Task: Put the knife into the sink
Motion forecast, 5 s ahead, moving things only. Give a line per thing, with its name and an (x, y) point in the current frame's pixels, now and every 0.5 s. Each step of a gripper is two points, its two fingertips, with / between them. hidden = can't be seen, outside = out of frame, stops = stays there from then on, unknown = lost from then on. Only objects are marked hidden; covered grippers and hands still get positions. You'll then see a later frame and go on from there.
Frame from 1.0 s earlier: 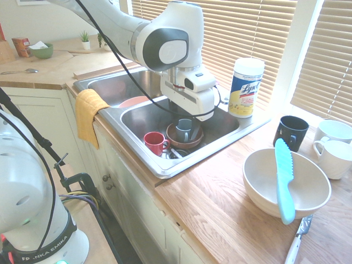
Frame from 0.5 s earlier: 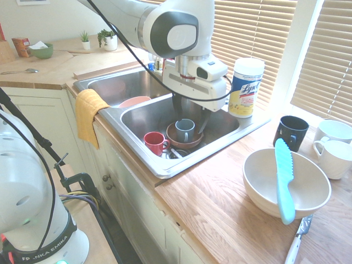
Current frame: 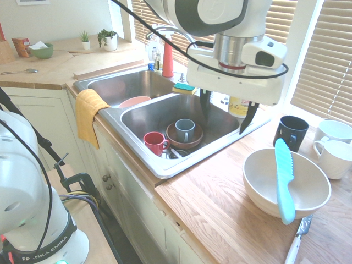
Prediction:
light blue plastic knife: (284, 180) (284, 180) (284, 180) (284, 180) (284, 179) (284, 177) (288, 163) (278, 139) (258, 118) (225, 99) (193, 102)
gripper: (245, 133)/(214, 123) (280, 170)/(243, 156) (296, 191)/(259, 176) (305, 189)/(268, 175) (294, 189)/(273, 180) (286, 183)/(277, 180) (289, 172)/(281, 169) (278, 151)/(270, 149) (260, 129)/(253, 127) (222, 105)/(217, 103) (193, 105)/(190, 104)

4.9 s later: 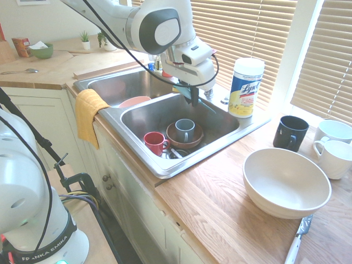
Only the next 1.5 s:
light blue plastic knife: (194, 98) (186, 123) (186, 141) (183, 153)
gripper: (197, 104)/(193, 102) (186, 127)/(183, 125) (189, 146)/(187, 144) (185, 159)/(182, 157)

